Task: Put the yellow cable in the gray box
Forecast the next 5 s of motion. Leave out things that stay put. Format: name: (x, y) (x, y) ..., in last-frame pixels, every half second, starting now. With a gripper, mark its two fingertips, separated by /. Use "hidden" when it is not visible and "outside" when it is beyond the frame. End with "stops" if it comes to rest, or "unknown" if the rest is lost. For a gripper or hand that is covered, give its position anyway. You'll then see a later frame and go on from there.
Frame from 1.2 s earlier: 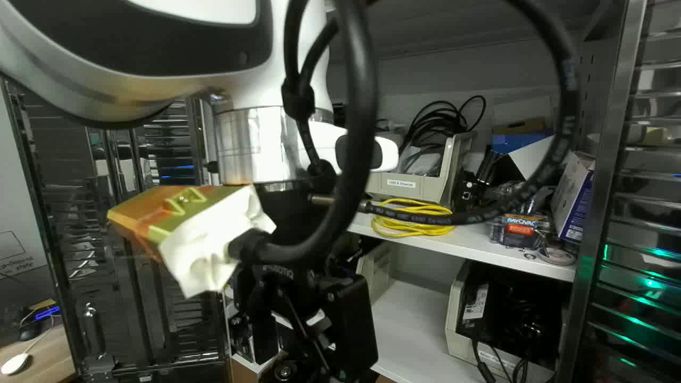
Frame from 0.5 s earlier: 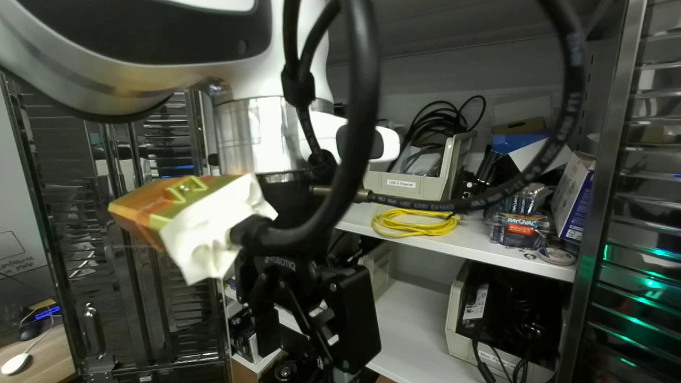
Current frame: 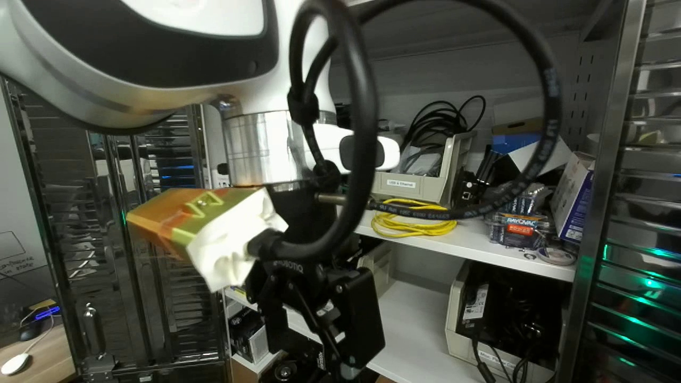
coiled yellow cable: (414, 218) (414, 218) (414, 218) (413, 218) (411, 217) (404, 215) (377, 218) (370, 182) (389, 152) (405, 145) (418, 146)
gripper: outside/(283, 351) (368, 281)/(324, 265) (391, 224)/(362, 209) (426, 224)/(402, 206) (420, 239)/(400, 221) (411, 233)/(403, 226) (394, 233)/(391, 231) (382, 198)/(380, 195) (411, 154)/(408, 152) (426, 135)/(424, 134) (435, 146)/(433, 145)

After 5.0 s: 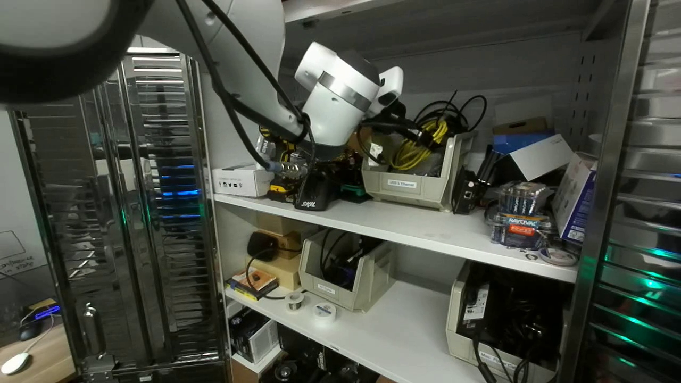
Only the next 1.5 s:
gripper: (435, 146)/(433, 145) (432, 160)/(419, 152) (414, 174)/(395, 164) (363, 219)/(340, 204)

